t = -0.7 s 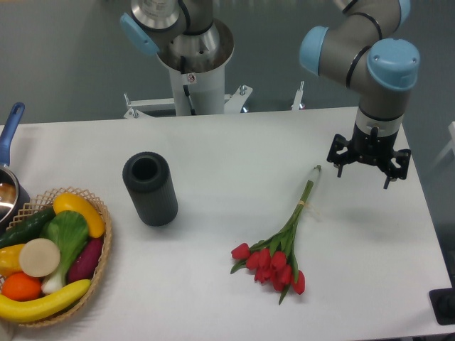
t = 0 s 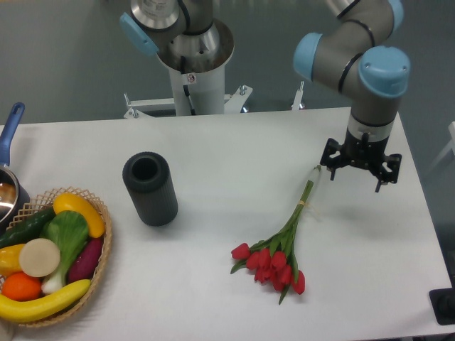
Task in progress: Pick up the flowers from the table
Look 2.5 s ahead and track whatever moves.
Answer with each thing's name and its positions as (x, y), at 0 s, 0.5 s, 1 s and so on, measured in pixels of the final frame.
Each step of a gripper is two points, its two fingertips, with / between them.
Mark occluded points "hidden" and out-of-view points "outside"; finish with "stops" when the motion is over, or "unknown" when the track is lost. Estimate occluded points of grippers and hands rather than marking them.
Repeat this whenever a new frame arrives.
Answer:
red tulip bouquet: (279, 249) (279, 249) (279, 249) (278, 248) (276, 248) (309, 243)
gripper: (376, 188)/(335, 177) (343, 210)/(305, 198) (312, 220)/(276, 207) (304, 230)/(269, 217) (287, 229)/(285, 228) (316, 219)/(316, 219)

